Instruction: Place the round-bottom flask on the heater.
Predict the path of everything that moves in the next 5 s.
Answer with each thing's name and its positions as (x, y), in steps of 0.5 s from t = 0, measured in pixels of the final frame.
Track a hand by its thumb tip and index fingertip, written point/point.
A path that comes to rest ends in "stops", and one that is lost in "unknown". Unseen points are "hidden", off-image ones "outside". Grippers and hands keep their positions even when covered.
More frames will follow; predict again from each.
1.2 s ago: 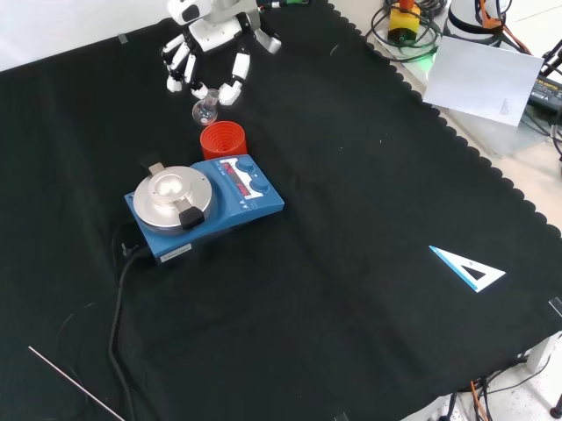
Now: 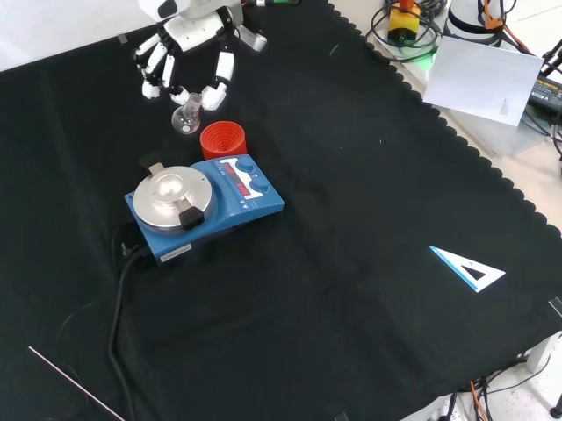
clear round-bottom glass flask: (187, 116) (176, 129) (175, 149) (168, 157) (171, 167) (169, 173) (169, 177) (170, 180) (165, 180) stops
white five-fingered robot hand: (206, 104)/(184, 102) (196, 116)/(173, 114) (193, 136)/(170, 136) (185, 143)/(162, 144) (188, 153)/(166, 155) (185, 159)/(163, 160) (186, 162)/(164, 164) (187, 164)/(165, 168) (168, 154)/(141, 162) (170, 147)/(130, 151) (173, 134)/(126, 136)

